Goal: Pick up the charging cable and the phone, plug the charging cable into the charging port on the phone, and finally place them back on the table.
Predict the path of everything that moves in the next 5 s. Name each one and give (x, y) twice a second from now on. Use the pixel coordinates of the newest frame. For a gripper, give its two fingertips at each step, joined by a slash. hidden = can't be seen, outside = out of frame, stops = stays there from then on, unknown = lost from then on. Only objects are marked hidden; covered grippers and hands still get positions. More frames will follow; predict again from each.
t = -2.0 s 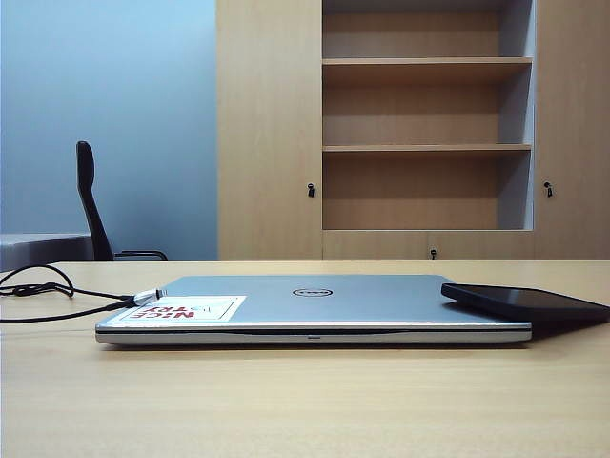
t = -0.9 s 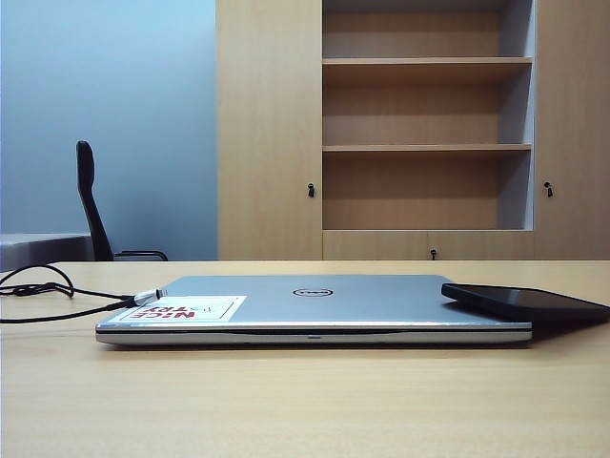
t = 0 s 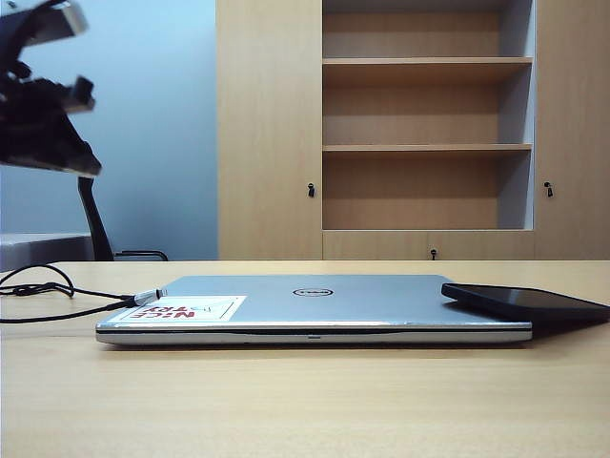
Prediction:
black charging cable with silver plug: (69, 298) (69, 298) (69, 298) (69, 298) (69, 298) (68, 286) (61, 258) (65, 238) (84, 233) stops
robot's left gripper: (95, 169)/(100, 169) (84, 227)/(100, 254) (88, 258)/(99, 289) (100, 293)/(111, 325) (112, 295)/(124, 327) (117, 314)/(119, 320) (103, 220)/(108, 220) (165, 167)/(170, 165) (186, 179)/(191, 177) stops
robot's right gripper: outside outside outside outside outside outside outside outside (597, 57)/(597, 57) (569, 180)/outside (553, 242)/outside

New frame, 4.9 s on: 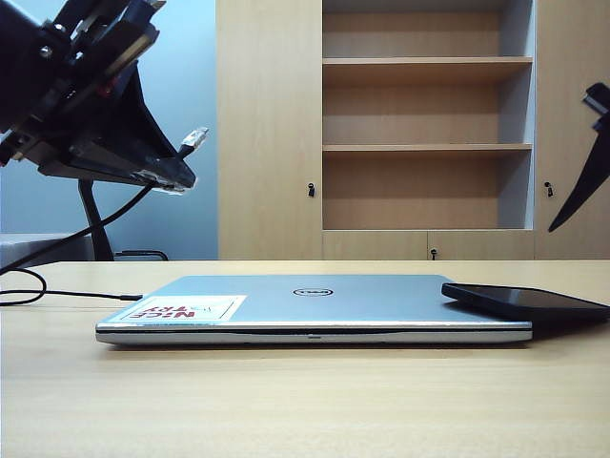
black smartphone: (527, 302) (527, 302) (527, 302) (519, 301) (512, 300) (499, 297) (496, 296) (493, 295) (483, 288) (478, 283) (508, 252)
robot's right gripper: (558, 233)/outside (532, 264)/(602, 329) (510, 273)/(570, 341) (511, 275)/(563, 343) (513, 284)/(561, 345) (501, 284)/(549, 338) (510, 296)/(546, 334) (519, 305)/(546, 332) (524, 306)/(539, 321) (523, 298)/(529, 305) (554, 236)/(559, 241)

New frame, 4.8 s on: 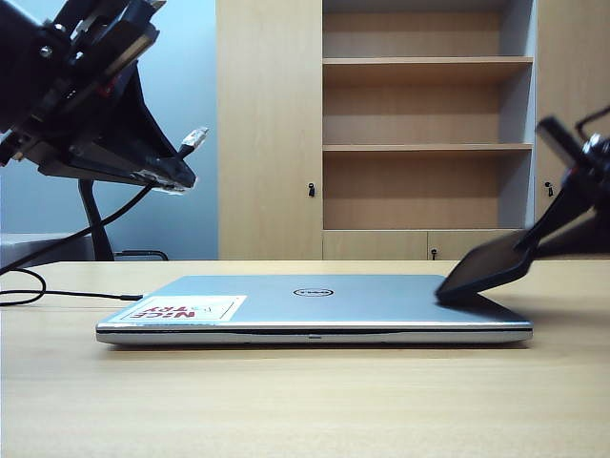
black charging cable with silver plug: (84, 236) (84, 236) (84, 236) (84, 236) (84, 236) (84, 236) (86, 244) (94, 281) (110, 312) (126, 332) (128, 329)
black smartphone: (487, 265) (553, 222) (599, 193) (601, 250) (597, 298) (597, 300) (572, 276) (472, 198) (410, 172) (366, 185) (315, 203)
robot's left gripper: (184, 183)/(190, 180) (184, 183)/(190, 180) (184, 183)/(190, 180) (184, 183)/(190, 180) (184, 183)/(190, 180) (184, 183)/(190, 181) (183, 191)/(188, 189) (162, 276)/(168, 274) (190, 328)/(197, 326) (248, 314)/(256, 310) (250, 311)/(258, 307)
robot's right gripper: (535, 256)/(539, 260) (597, 193)/(603, 197) outside outside outside outside outside (440, 174)/(443, 177) (388, 173)/(390, 177) (359, 184)/(361, 188) (309, 201)/(311, 206)

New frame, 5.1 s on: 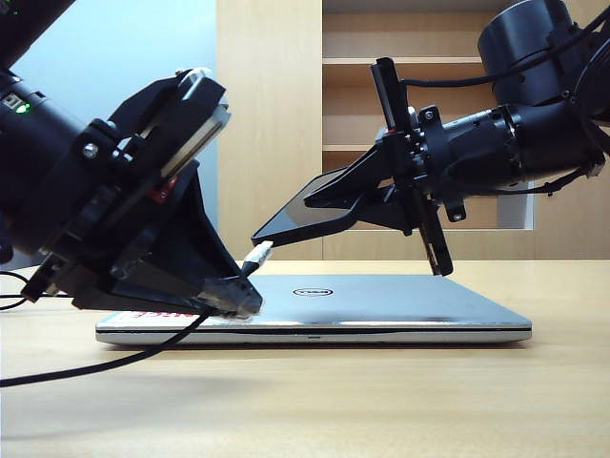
black charging cable with silver plug: (128, 329) (131, 343) (132, 341) (134, 337) (134, 335) (134, 336) (133, 338) (134, 341) (134, 340) (136, 338) (141, 338)
black smartphone: (314, 205) (310, 215) (301, 217) (300, 217) (300, 216) (294, 211) (289, 207) (293, 216) stops
robot's left gripper: (250, 311)/(257, 307) (258, 331)/(266, 328) (261, 326)/(269, 322) (265, 319)/(272, 315) (267, 315)/(274, 311) (269, 311)/(276, 307) (268, 314)/(276, 310) (265, 326)/(272, 322) (270, 316)/(277, 311) (271, 314)/(279, 310) (274, 302)/(287, 294)
robot's right gripper: (309, 201)/(311, 205) (308, 209)/(310, 214) (298, 211)/(300, 216) (297, 210)/(298, 215) (295, 210)/(297, 215) (291, 208)/(293, 213) (281, 203)/(283, 208) (281, 218)/(283, 222) (283, 219)/(285, 224) (282, 217)/(284, 222) (281, 212)/(283, 217)

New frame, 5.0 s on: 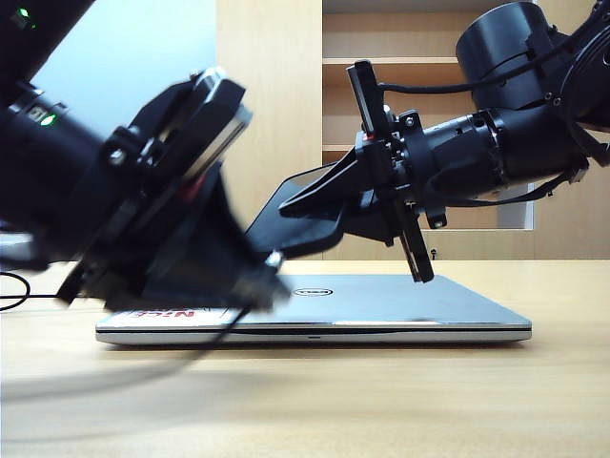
black charging cable with silver plug: (141, 338) (167, 326) (231, 336) (269, 346) (285, 356) (285, 357) (280, 360) stops
black smartphone: (295, 216) (347, 204) (474, 196) (546, 218) (565, 260) (557, 289) (557, 303) (558, 313) stops
robot's left gripper: (274, 302)/(288, 293) (272, 243)/(331, 200) (336, 107)/(341, 103) (252, 124)/(256, 122) (244, 127)/(249, 124) (244, 129)/(248, 127) (230, 103)/(234, 101) (172, 79)/(177, 76) (134, 136)/(139, 134) (139, 153)/(144, 151) (144, 118)/(148, 116)
robot's right gripper: (281, 212)/(283, 217) (338, 200)/(340, 205) (453, 199)/(456, 202) (547, 210)/(550, 212) (549, 279)/(553, 282) (539, 266)/(578, 292) outside outside outside outside outside

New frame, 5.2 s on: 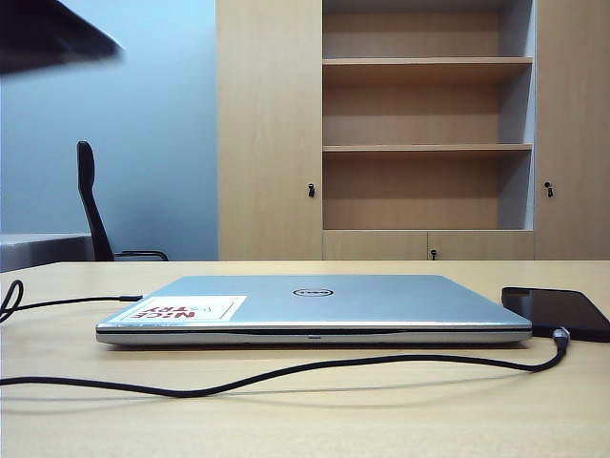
robot's left gripper: (104, 51)/(109, 49) outside outside outside stops

